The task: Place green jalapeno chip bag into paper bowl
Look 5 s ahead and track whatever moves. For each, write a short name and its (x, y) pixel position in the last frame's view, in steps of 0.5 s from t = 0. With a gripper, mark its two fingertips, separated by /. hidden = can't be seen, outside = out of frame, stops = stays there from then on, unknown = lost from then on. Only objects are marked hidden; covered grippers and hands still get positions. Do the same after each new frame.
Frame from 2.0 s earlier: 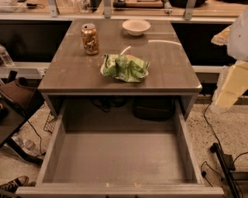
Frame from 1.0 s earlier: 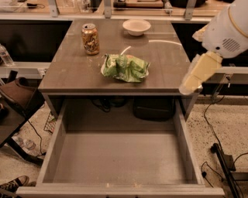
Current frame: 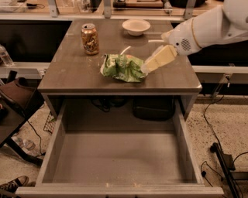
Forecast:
green jalapeno chip bag: (125, 68) (125, 68) (124, 68) (123, 68) (122, 68) (123, 65) (125, 59) (138, 39) (152, 23) (158, 18) (154, 14)
robot gripper with yellow fingers: (144, 70)/(162, 37) (132, 72)/(151, 43) (123, 75)/(141, 50) (118, 76)/(133, 57) (118, 72)/(125, 63) (120, 69)/(124, 62) (122, 62)/(126, 56) (135, 41)/(139, 35) (150, 24)/(153, 19) (155, 19)/(159, 14) (150, 15)/(153, 10)

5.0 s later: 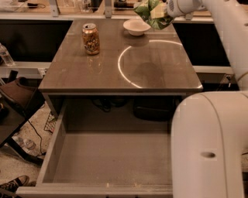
green jalapeno chip bag: (154, 14) (142, 12) (135, 12) (132, 16) (131, 18) (132, 18) (137, 12) (137, 9) (135, 8) (134, 9) (134, 9)
robot gripper with yellow fingers: (150, 15)/(153, 10) (138, 14)/(142, 10) (131, 14)/(134, 9) (129, 17)/(132, 12) (128, 19)/(131, 15) (129, 18)/(132, 14) (133, 13)/(136, 9) (133, 9)/(136, 6) (132, 9)/(135, 5) (131, 10)/(134, 7) (131, 11)/(134, 8)

